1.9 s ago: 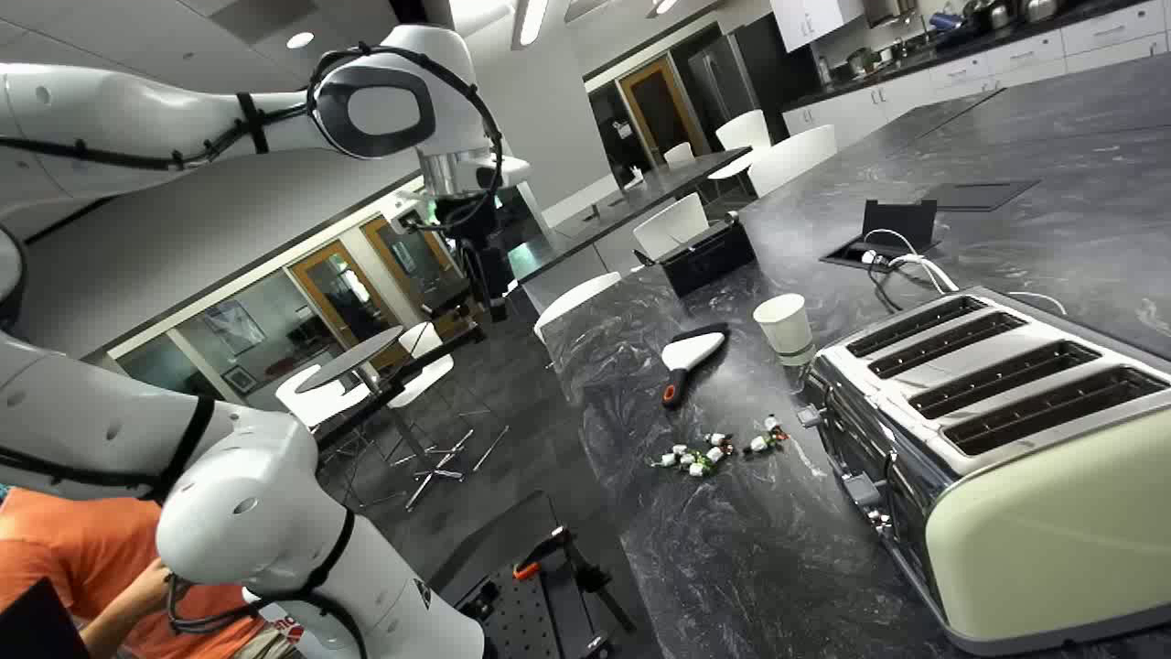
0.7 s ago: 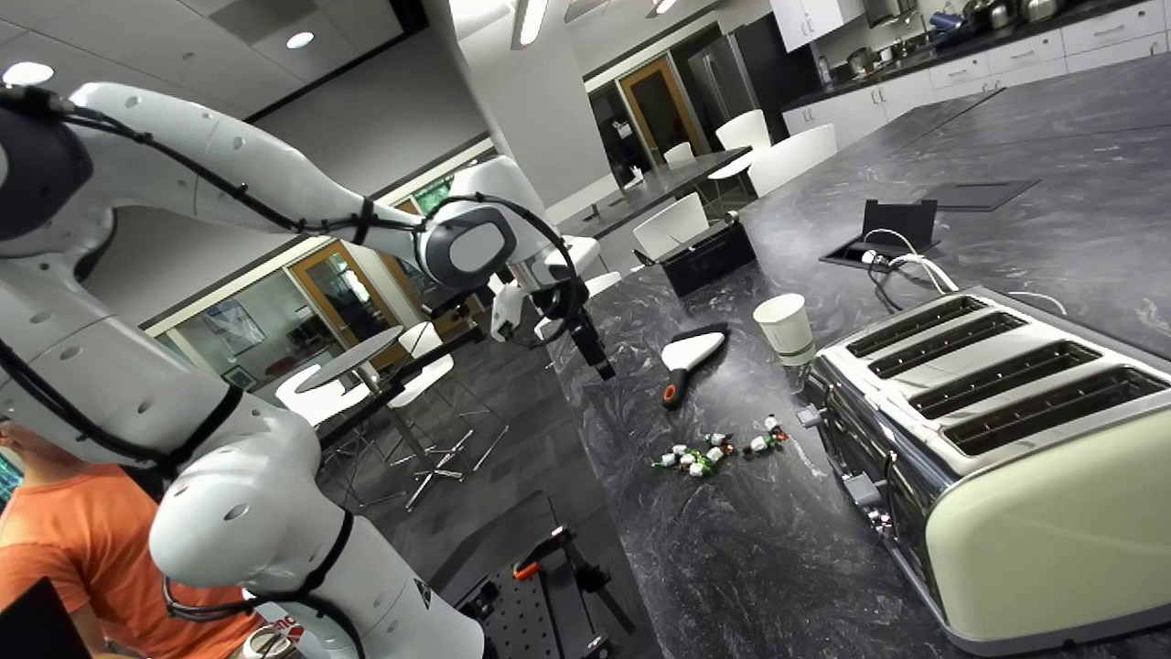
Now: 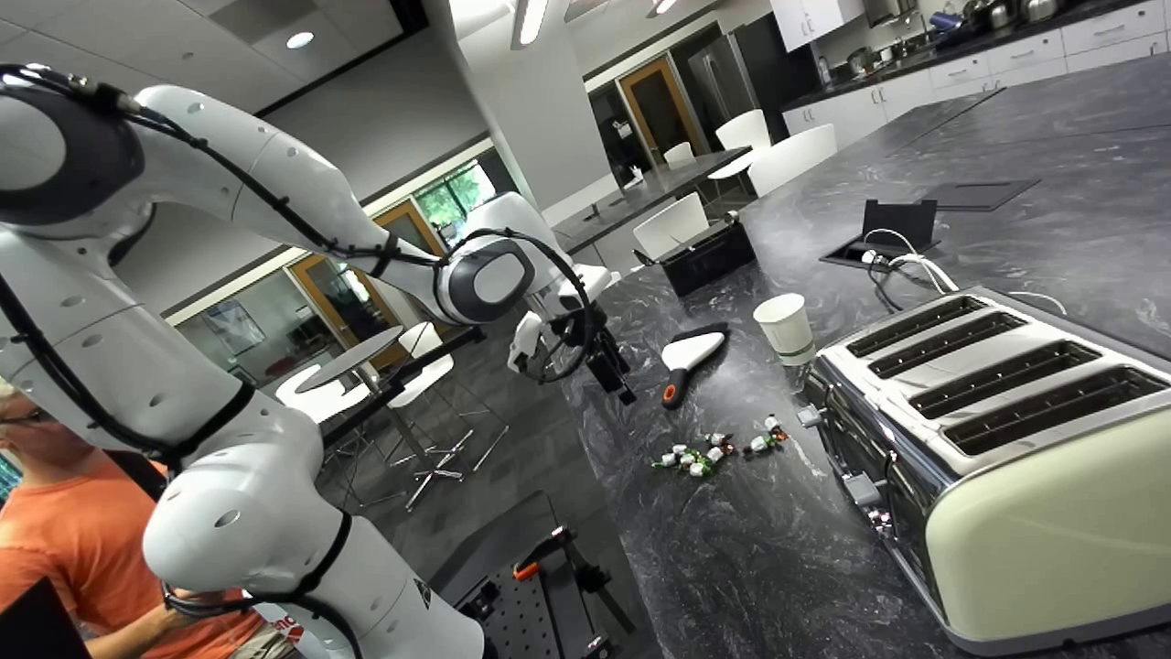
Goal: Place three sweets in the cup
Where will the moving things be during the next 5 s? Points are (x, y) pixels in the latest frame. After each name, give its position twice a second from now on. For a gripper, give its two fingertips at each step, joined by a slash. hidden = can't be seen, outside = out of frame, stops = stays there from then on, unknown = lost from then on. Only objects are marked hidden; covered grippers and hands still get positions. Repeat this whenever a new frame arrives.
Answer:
green and white wrapped sweet: (721, 441) (721, 441) (721, 441) (721, 441) (722, 437) (724, 431) (727, 355) (742, 289) (766, 277) (783, 293) hidden
gripper: (633, 398)/(626, 372) (663, 413)/(658, 381) (703, 433)/(701, 399) (720, 443)/(721, 409) (731, 445)/(733, 429) (734, 427)/(734, 427) (727, 355)/(727, 355) (747, 264)/(747, 263) (775, 272)/(775, 271) (793, 287)/(793, 285) (792, 281)/(793, 265)

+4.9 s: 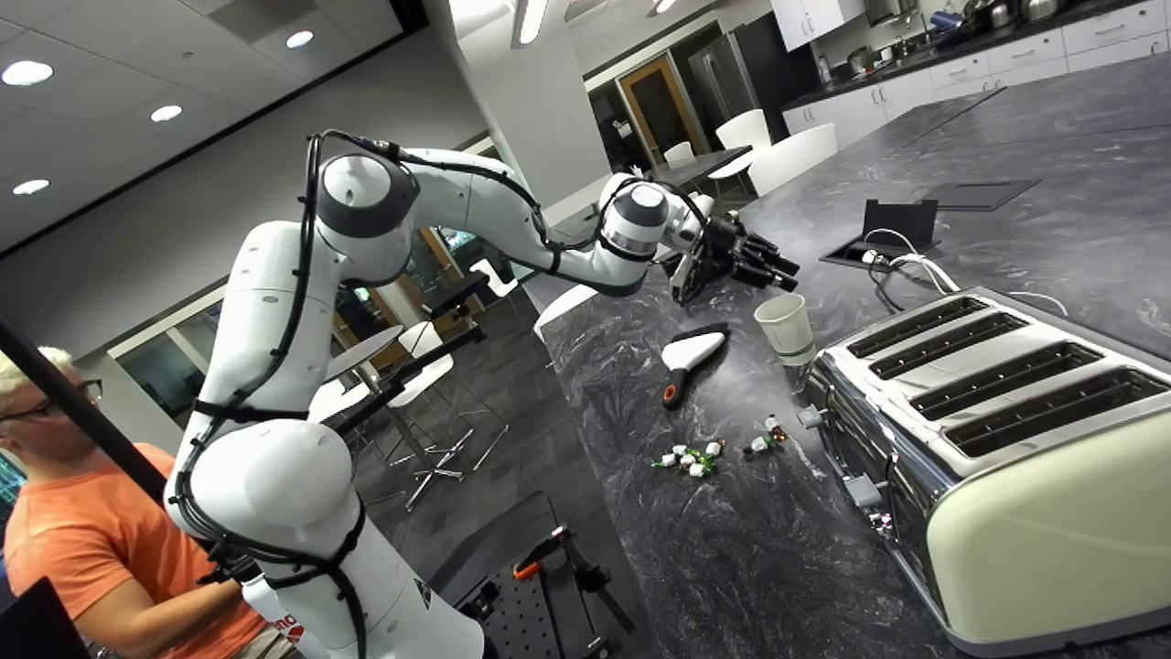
green and white wrapped sweet: (759, 443) (759, 443) (759, 443) (759, 443) (759, 444) (759, 444) (759, 445) (760, 422) (741, 333) (730, 287) (746, 287)
gripper: (793, 284)/(794, 269) (768, 286)/(768, 267) (737, 373)/(732, 350) (723, 438)/(715, 404) (748, 450)/(740, 413) (762, 450)/(756, 414) (767, 447)/(766, 432) (768, 429)/(767, 420) (748, 335)/(746, 327) (730, 272)/(728, 266) (753, 288)/(751, 283)

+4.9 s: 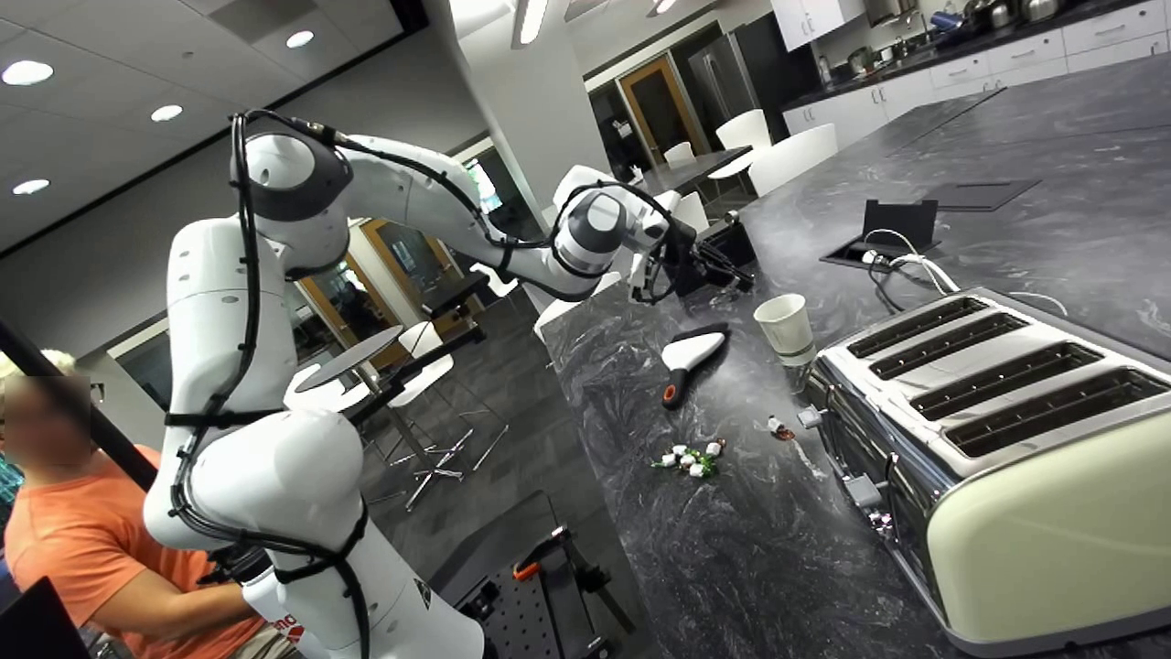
green and white wrapped sweet: (743, 286) (762, 294) (779, 302) hidden hidden hidden hidden hidden hidden hidden hidden
red and white wrapped sweet: (778, 428) (778, 428) (778, 428) (778, 428) (778, 428) (778, 428) (778, 428) (778, 428) (781, 427) (766, 368) (751, 310)
gripper: (749, 284)/(746, 279) (778, 303)/(776, 298) (786, 300)/(780, 288) (780, 289)/(772, 269) (755, 359)/(757, 330) (748, 412)/(759, 376) (755, 436)/(771, 399) (769, 434)/(779, 411) (777, 421)/(779, 415) (769, 371)/(770, 366) (740, 277)/(740, 272)

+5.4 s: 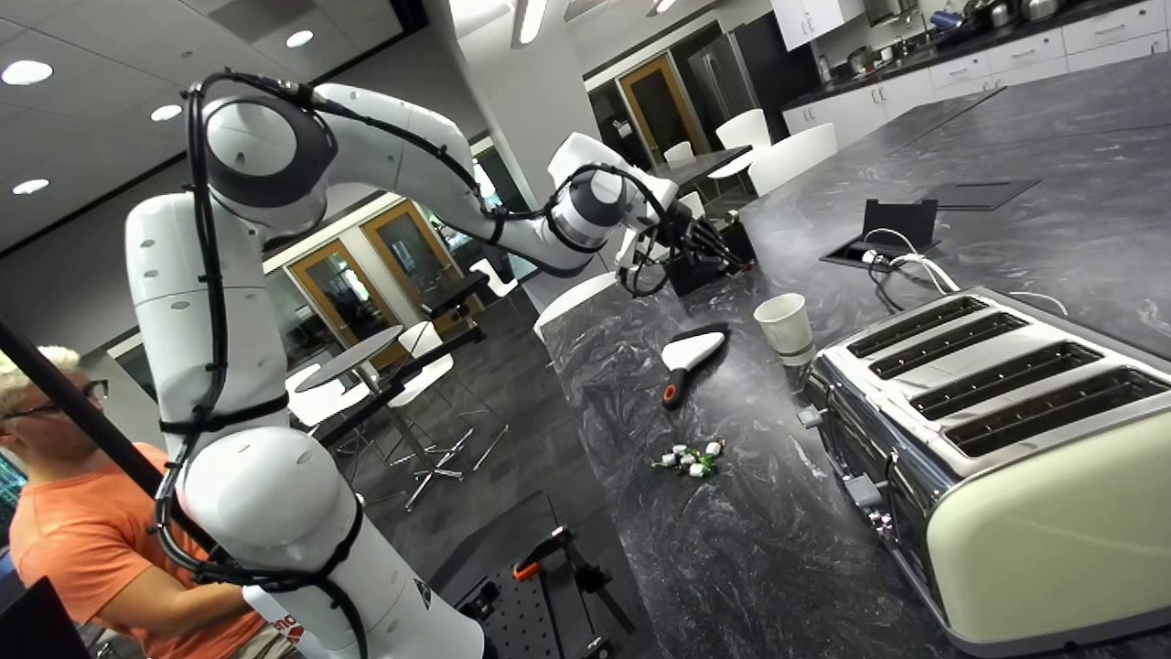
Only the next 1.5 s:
red and white wrapped sweet: (739, 264) (768, 295) hidden hidden
gripper: (736, 268)/(736, 264) (768, 297)/(768, 293) (764, 297)/(764, 277) (721, 296)/(720, 269)

